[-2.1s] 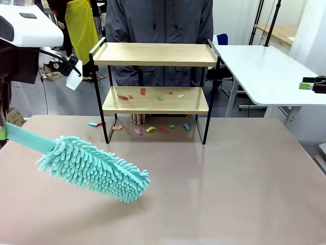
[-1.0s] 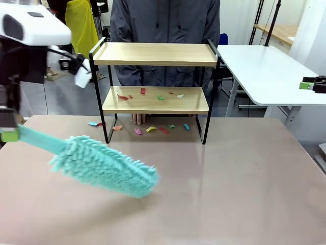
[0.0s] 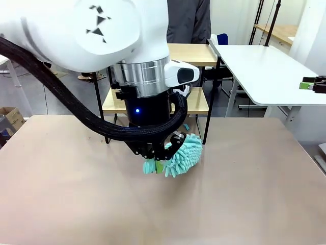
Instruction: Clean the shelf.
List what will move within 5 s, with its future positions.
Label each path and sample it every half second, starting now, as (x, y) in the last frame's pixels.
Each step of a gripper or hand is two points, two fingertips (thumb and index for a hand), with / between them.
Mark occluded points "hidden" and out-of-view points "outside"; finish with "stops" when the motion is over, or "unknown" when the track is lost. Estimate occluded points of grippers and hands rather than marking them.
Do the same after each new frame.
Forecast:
turquoise microfiber duster: (177, 156) (183, 153) (188, 150) (192, 145) (193, 141) (194, 139) (191, 138) (174, 137) (153, 134) (143, 132) (133, 129)
yellow paper scrap: hidden hidden (151, 129) hidden hidden hidden hidden hidden hidden hidden (96, 134)
orange paper scrap: hidden hidden hidden hidden (117, 128) (117, 128) (117, 128) (117, 128) hidden hidden (94, 132)
red paper scrap: hidden hidden (164, 131) hidden hidden hidden hidden hidden (134, 133) (117, 132) (101, 132)
robot's left gripper: (159, 169)/(154, 168) (165, 170)/(159, 169) (197, 170)/(192, 170) (203, 168)/(199, 169) (205, 165)/(201, 166) (211, 166)/(207, 167) (210, 169)/(206, 169) (185, 163)/(181, 164) (143, 165)/(140, 166) (113, 161)/(109, 161) (120, 158)/(116, 158)

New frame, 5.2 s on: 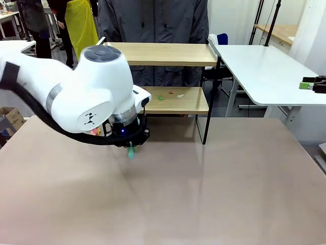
turquoise microfiber duster: (129, 129) (146, 135) (136, 136) (97, 130) (79, 123) (72, 128) stops
hand on the left: outside outside outside outside outside outside outside outside (160, 88)/(161, 95) (179, 87)/(185, 90) (180, 87)/(185, 91)
robot's left gripper: (134, 150)/(130, 151) (131, 157)/(128, 156) (105, 155)/(102, 154) (52, 141)/(50, 139) (9, 110)/(9, 106) outside outside stops

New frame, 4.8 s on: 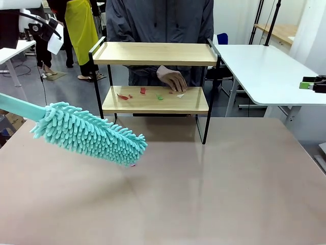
turquoise microfiber duster: (72, 129) (72, 129) (72, 129) (98, 126) (144, 112) (174, 95) (186, 88) (189, 89) (191, 92) (187, 94) (158, 95)
hand on the left: (180, 87)/(185, 91) (180, 87)/(185, 91) (180, 87)/(185, 91) (180, 87)/(185, 91) (169, 77)/(166, 82) outside outside outside outside outside outside
robot's left gripper: outside outside outside (29, 114)/(29, 110) (94, 110)/(92, 107) (148, 108)/(144, 107) (173, 105)/(168, 105) (189, 104)/(185, 104) (193, 114)/(189, 114) (191, 115)/(187, 115) (163, 119)/(159, 119)

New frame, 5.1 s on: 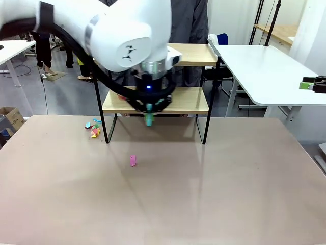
turquoise microfiber duster: (151, 94) (112, 92) (118, 87) (131, 82) (133, 90) (115, 111) (87, 129) (83, 126) (83, 126) (91, 124) (132, 122)
long red paper scrap: (123, 97) (100, 131) (103, 128) (103, 128) (103, 128) (103, 128) hidden hidden hidden hidden hidden
robot's left gripper: (152, 119)/(149, 118) (102, 114)/(98, 113) (104, 112)/(100, 110) (120, 94)/(116, 93) (97, 95)/(95, 94) (30, 102)/(31, 100) (11, 90)/(14, 89) (6, 89)/(9, 87) (6, 89)/(9, 87) (17, 90)/(20, 88) (80, 105)/(82, 103)
robot's right gripper: (303, 81)/(300, 85) (303, 81)/(300, 85) (303, 81)/(300, 85) (303, 81)/(300, 85) (303, 81)/(300, 85) (303, 81)/(300, 85) (303, 81)/(300, 85) (303, 81)/(300, 85) (303, 81)/(300, 85) (301, 73)/(302, 77) (262, 69)/(271, 73)

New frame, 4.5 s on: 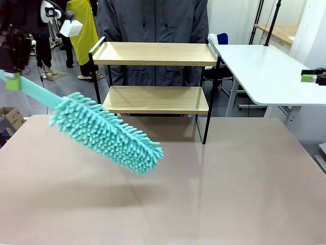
turquoise microfiber duster: (91, 124) (132, 122) (166, 120) (166, 120) (166, 120) (165, 120) (165, 119) (165, 119) (165, 119) stops
robot's left gripper: (17, 90)/(20, 88) (80, 105)/(82, 103) (97, 119)/(99, 116) (97, 118)/(98, 115) (97, 118)/(98, 115) (97, 118)/(99, 115) (97, 118)/(99, 115) (97, 118)/(98, 115) (97, 118)/(98, 115) (93, 122)/(99, 108) (84, 105)/(90, 92)
robot's right gripper: (301, 73)/(302, 77) (262, 69)/(271, 73) (239, 88)/(248, 91) (240, 97)/(247, 105) (235, 121)/(241, 135) (222, 118)/(230, 132) (204, 121)/(211, 133) (199, 118)/(205, 127) (199, 122)/(201, 125) stops

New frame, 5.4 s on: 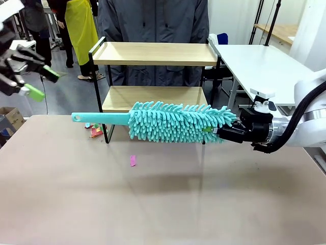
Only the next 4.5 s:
turquoise microfiber duster: (164, 121) (174, 53) (278, 3) (303, 14) (296, 63) (285, 82) stops
robot's left gripper: (43, 98)/(58, 80) (36, 103)/(51, 84) stops
robot's right gripper: (199, 124)/(200, 126) (216, 61)/(217, 64) outside outside (323, 73)/(319, 73) (306, 90)/(302, 90) (306, 90)/(302, 91) (305, 91)/(302, 91) (306, 90)/(302, 91) (311, 90)/(299, 92)

